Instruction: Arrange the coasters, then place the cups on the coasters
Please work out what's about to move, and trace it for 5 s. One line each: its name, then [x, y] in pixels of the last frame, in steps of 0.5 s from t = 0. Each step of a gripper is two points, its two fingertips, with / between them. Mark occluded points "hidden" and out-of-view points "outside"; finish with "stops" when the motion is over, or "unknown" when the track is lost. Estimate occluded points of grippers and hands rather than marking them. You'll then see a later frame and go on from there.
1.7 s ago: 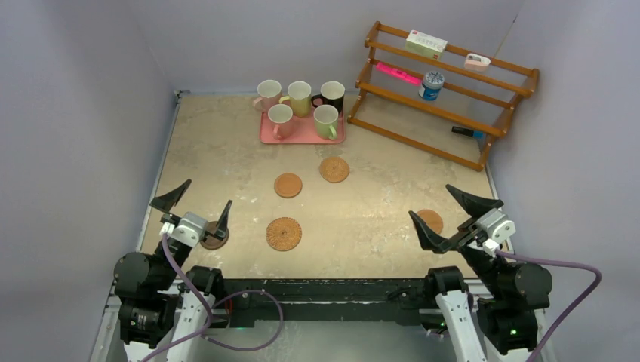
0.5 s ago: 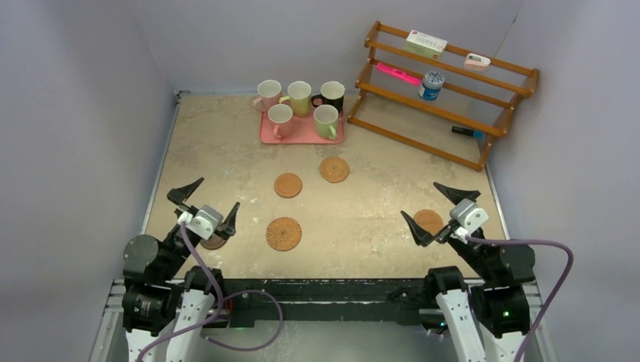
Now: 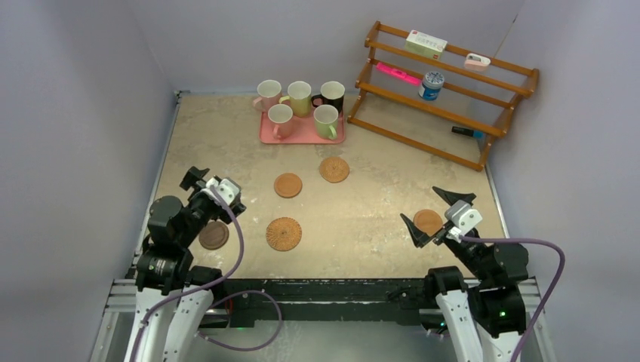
dark brown round coaster: [213, 235] [213, 235] [213, 235] [213, 235] [213, 235] [220, 221] [230, 201] [237, 183] hidden hidden [240, 176]
robot's left gripper: [210, 168]/[239, 192] [214, 176]/[241, 196] [210, 182]/[234, 204] [205, 190]/[225, 213] [200, 200]/[215, 225] [205, 195]/[219, 221] [217, 164]/[234, 187] [219, 143]/[239, 162] [249, 127]/[271, 151] [279, 164]/[292, 191] [276, 162]/[289, 188]

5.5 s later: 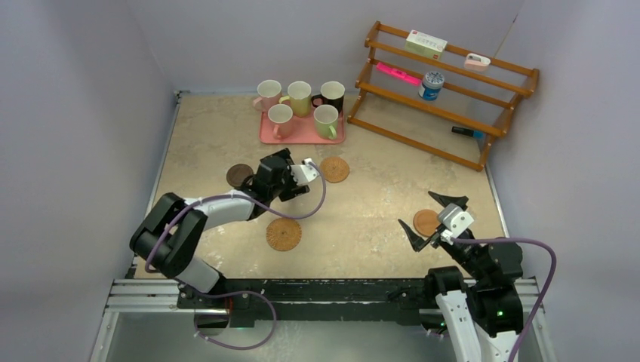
dark brown round coaster: [240, 176] [240, 176] hidden hidden hidden [331, 220] stops
smooth orange wooden coaster: hidden [288, 185] [288, 185] [296, 190] [307, 197] hidden hidden [309, 198] [312, 194] [316, 190] [317, 189]
woven rattan coaster: [334, 169] [334, 169] [334, 169] [340, 169] [349, 170] [355, 170] stops
robot's left gripper: [278, 157]/[291, 182] [216, 147]/[239, 165] [225, 151]/[245, 170] [279, 151]/[292, 175] [314, 154]/[323, 180] [332, 189]/[332, 218] [298, 157]/[308, 188] [282, 200]/[286, 231] [283, 190]/[290, 218] [268, 158]/[279, 182] [273, 147]/[286, 170]
robot's right gripper: [399, 217]/[427, 191] [399, 217]/[427, 191] [399, 217]/[427, 191] [395, 214]/[420, 188] [390, 209]/[413, 182] [392, 196]/[416, 168] [387, 184]/[410, 158] [375, 180]/[395, 158] [375, 169]/[395, 147] [366, 168]/[385, 148] [364, 169]/[383, 150]

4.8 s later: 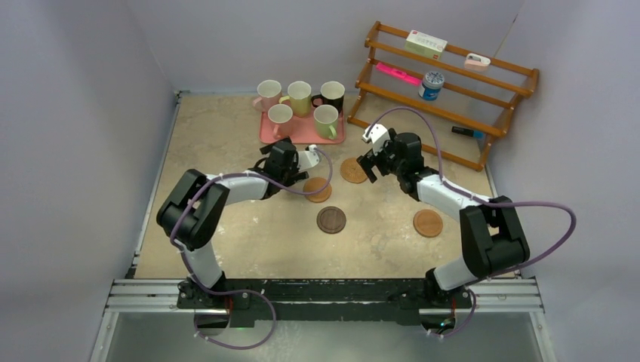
smooth orange wooden coaster: [317, 189] [317, 189] [317, 189] [317, 189] [311, 195] [297, 209] [291, 213] [291, 213] [291, 213] [290, 213] [273, 214]
robot's left gripper: [272, 148]/[284, 172] [275, 145]/[289, 169] [294, 136]/[308, 161] [309, 156]/[319, 182] [301, 174]/[309, 201] [277, 191]/[286, 218] [246, 191]/[260, 217] [251, 184]/[265, 211] [281, 176]/[292, 204] [280, 185]/[290, 212] [247, 187]/[261, 213]
robot's right gripper: [363, 166]/[383, 147] [365, 168]/[385, 149] [363, 168]/[382, 148] [363, 171]/[382, 152] [359, 170]/[378, 152] [352, 169]/[370, 152] [351, 170]/[369, 152] [350, 173]/[368, 154] [352, 158]/[371, 139] [357, 154]/[379, 133] [351, 160]/[371, 137]

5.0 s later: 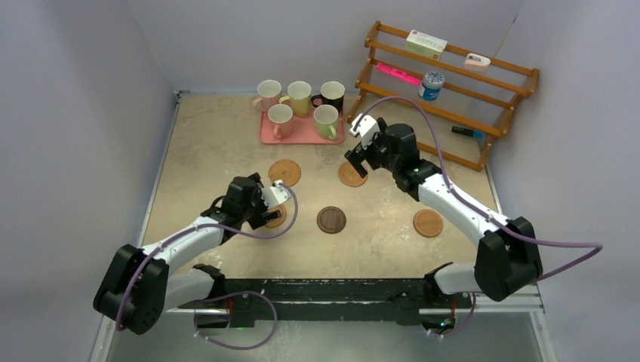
smooth orange wooden coaster: [273, 214] [243, 215] [238, 216] stops
smooth orange wooden coaster: [428, 223] [428, 223] [428, 223] [428, 223] [428, 223] [428, 223] [428, 223] [428, 223] [427, 223] [417, 219] [409, 218]
robot's left gripper: [246, 187]/[260, 212] [218, 192]/[233, 217] [219, 197]/[233, 223] [219, 186]/[236, 210] [209, 171]/[234, 190] [209, 171]/[234, 189] [212, 180]/[232, 204] [218, 187]/[235, 211] stops
robot's right gripper: [351, 160]/[370, 138] [338, 196]/[348, 170] [331, 215]/[335, 187] [324, 218]/[327, 190] [317, 215]/[322, 188] [313, 214]/[319, 187] [329, 191]/[339, 162] [412, 198]/[429, 174] [426, 220]/[440, 196] [406, 216]/[414, 189] [391, 216]/[396, 189]

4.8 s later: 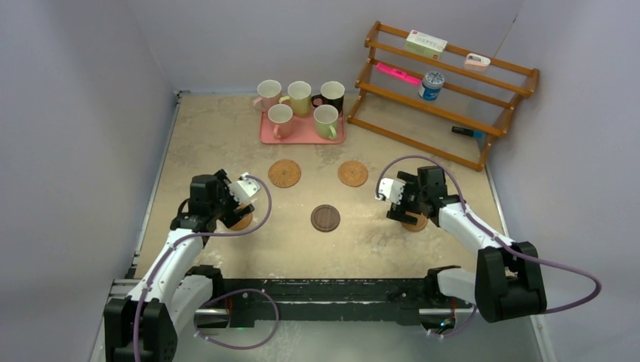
smooth orange wooden coaster: [413, 218] [404, 218] [395, 219] [391, 219] stops
robot's left gripper: [217, 186]/[236, 209] [215, 186]/[234, 210] [213, 188]/[230, 212] [212, 192]/[229, 216] [226, 188]/[241, 213] [236, 185]/[249, 211] [241, 187]/[254, 213] [240, 187]/[254, 213] [227, 177]/[246, 199] [207, 169]/[232, 185] [204, 167]/[231, 182]
robot's right gripper: [399, 214]/[406, 187] [386, 217]/[390, 189] [381, 218]/[385, 190] [380, 223]/[384, 195] [377, 208]/[386, 179] [376, 205]/[385, 177] [376, 203]/[385, 175] [371, 207]/[379, 179] [338, 208]/[343, 179] [318, 218]/[321, 190] [308, 214]/[313, 187]

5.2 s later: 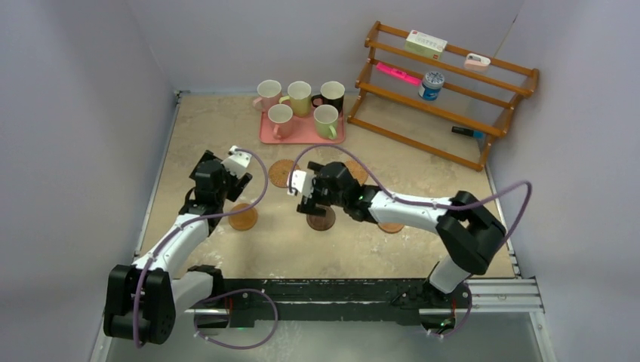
robot's left gripper: [205, 166]/[231, 181] [216, 136]/[244, 152] [248, 112]/[273, 128] [245, 89]/[270, 102] [252, 106]/[274, 118] [240, 79]/[264, 92] [245, 86]/[265, 98] [247, 90]/[264, 101] [252, 99]/[263, 105] [258, 101]/[261, 103] [258, 100]/[261, 102]
robot's right gripper: [308, 202]/[315, 174] [324, 127]/[346, 106] [321, 122]/[344, 107] [336, 123]/[360, 110] [335, 123]/[359, 109] [338, 133]/[362, 119] [346, 138]/[370, 122] stops

